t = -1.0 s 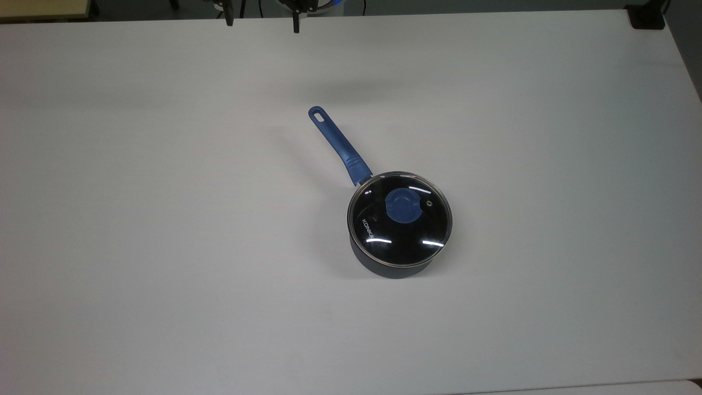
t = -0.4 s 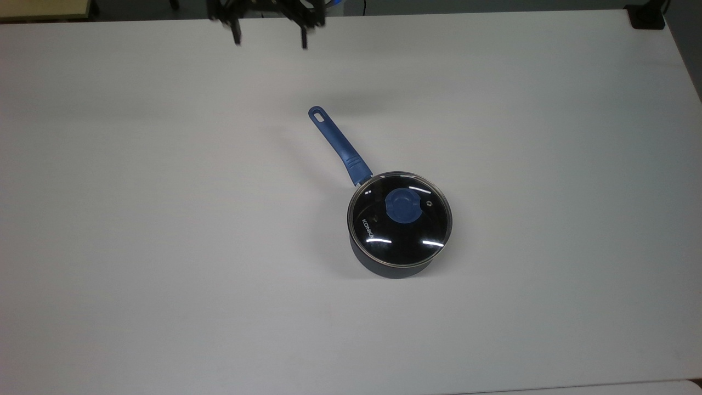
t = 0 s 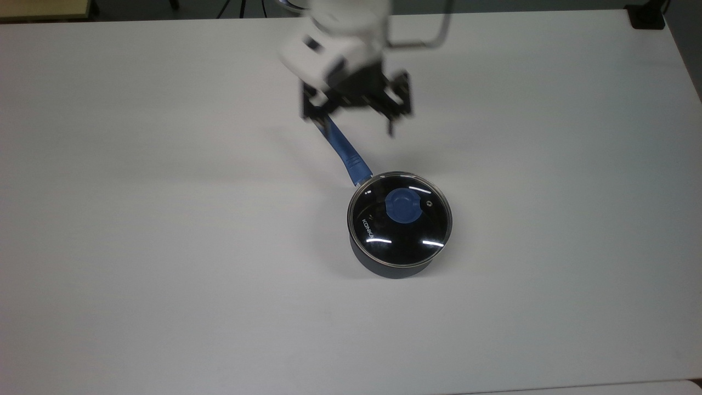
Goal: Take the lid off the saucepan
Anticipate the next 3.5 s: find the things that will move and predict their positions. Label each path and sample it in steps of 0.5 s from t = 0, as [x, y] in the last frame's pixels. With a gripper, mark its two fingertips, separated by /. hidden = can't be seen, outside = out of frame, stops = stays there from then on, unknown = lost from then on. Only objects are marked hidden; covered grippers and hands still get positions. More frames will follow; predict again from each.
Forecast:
glass lid with blue knob: [400, 218] [400, 218] [399, 218] [371, 215] [295, 188] [252, 157] [266, 154] [267, 154]
gripper: [330, 136]/[388, 132] [386, 201]/[441, 195] [386, 212]/[426, 208] [383, 213]/[418, 210] [258, 183]/[293, 184] [242, 151]/[272, 150] [247, 147]/[290, 144] [218, 94]/[273, 94]

